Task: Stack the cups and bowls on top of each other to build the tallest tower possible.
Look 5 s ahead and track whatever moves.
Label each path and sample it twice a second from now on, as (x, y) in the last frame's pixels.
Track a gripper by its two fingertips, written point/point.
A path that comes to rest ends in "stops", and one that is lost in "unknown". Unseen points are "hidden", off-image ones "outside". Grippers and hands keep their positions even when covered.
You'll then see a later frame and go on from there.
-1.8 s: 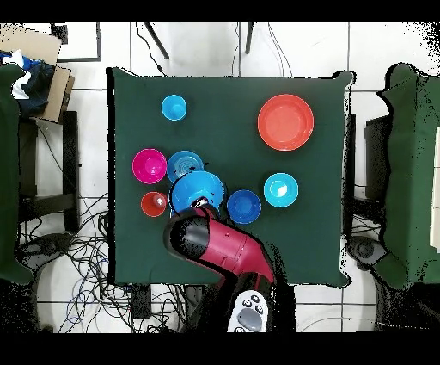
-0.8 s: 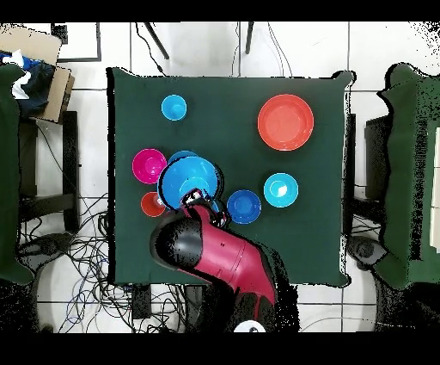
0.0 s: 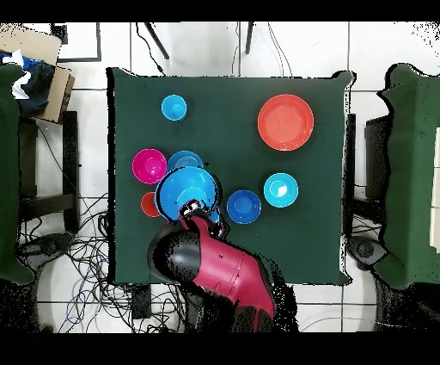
large light blue bowl: (186, 194) (184, 203) (183, 209) (185, 209) (187, 209) (189, 210) (188, 210) (186, 210) (190, 207) (193, 204) (193, 203)
gripper: (211, 207)/(211, 207) (209, 219)/(209, 219) (208, 222)/(208, 222) (209, 221)/(209, 221) (210, 220)/(210, 220) (211, 220)/(211, 220) (210, 221)/(210, 221) (209, 221)/(209, 221) (210, 219)/(210, 219) stops

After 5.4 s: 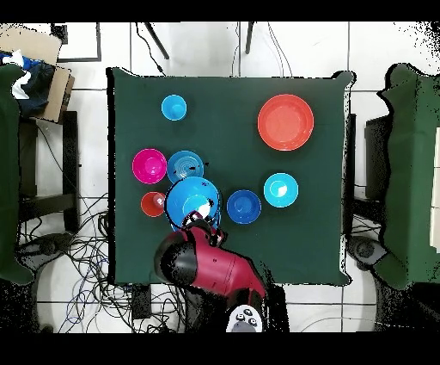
large light blue bowl: (192, 202) (188, 208) (181, 215) (181, 219) (180, 219) (182, 218) (188, 225) (190, 228) (186, 228) stops
gripper: (212, 217)/(212, 217) (208, 218)/(208, 218) (203, 229)/(203, 229) (201, 233)/(201, 233) (201, 232)/(201, 232) (203, 230)/(203, 230) (211, 236)/(211, 236) (212, 238)/(212, 238) (208, 238)/(208, 238) (205, 238)/(205, 238) (204, 238)/(204, 238)

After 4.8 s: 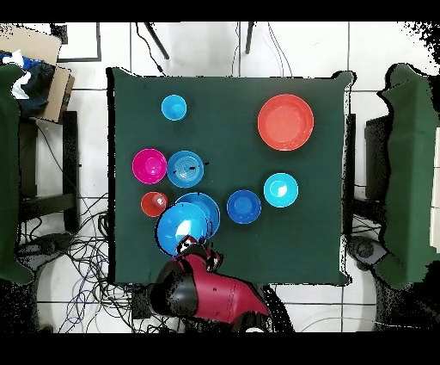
large light blue bowl: (182, 229) (183, 227) (188, 224) (191, 222) (190, 222) (189, 222) (189, 220) (190, 215) (190, 211) (189, 207) (189, 207)
gripper: (205, 238)/(205, 238) (204, 237)/(204, 237) (212, 232)/(212, 232) (214, 230)/(214, 230) (212, 231)/(212, 231) (211, 232)/(211, 232) (212, 228)/(212, 228) (213, 222)/(213, 222) (213, 218)/(213, 218) (213, 214)/(213, 214) (212, 213)/(212, 213)

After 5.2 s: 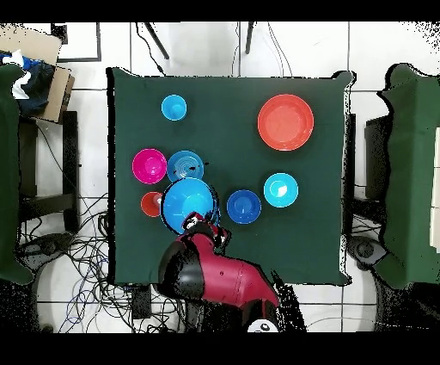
large light blue bowl: (188, 207) (188, 207) (189, 207) (186, 210) (184, 211) (185, 212) (189, 216) (192, 218) stops
gripper: (212, 213)/(212, 213) (211, 215)/(211, 215) (213, 214)/(213, 214) (211, 218)/(211, 218) (208, 218)/(208, 218) (209, 220)/(209, 220) (211, 224)/(211, 224) (214, 226)/(214, 226) stops

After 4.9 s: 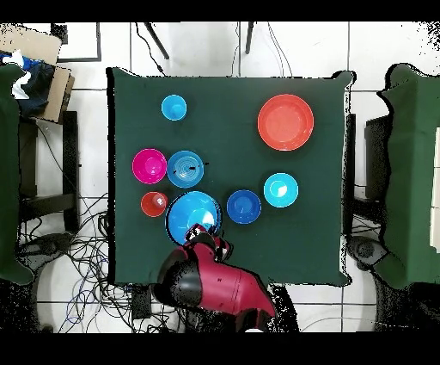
gripper: (216, 227)/(216, 227) (214, 227)/(214, 227) (214, 226)/(214, 226) (214, 225)/(214, 225) (214, 224)/(214, 224) (214, 224)/(214, 224) (214, 223)/(214, 223) (214, 223)/(214, 223) (213, 222)/(215, 223) (208, 219)/(220, 227) (208, 220)/(220, 228)

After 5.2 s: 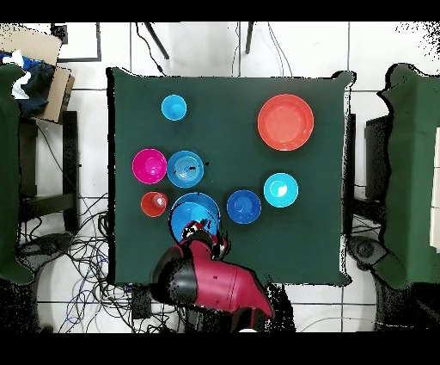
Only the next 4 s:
large light blue bowl: (193, 225) (193, 225) (207, 215) (227, 189) (224, 176) stops
dark blue bowl: (243, 207) (243, 207) (243, 205) (239, 198) (236, 192) (236, 195) stops
gripper: (208, 220)/(220, 228) (208, 220)/(220, 228) (200, 226)/(212, 234) (198, 224)/(211, 233) (198, 223)/(211, 231) (198, 221)/(211, 230) (202, 214)/(215, 223) (218, 197)/(230, 206) (221, 179)/(234, 187)

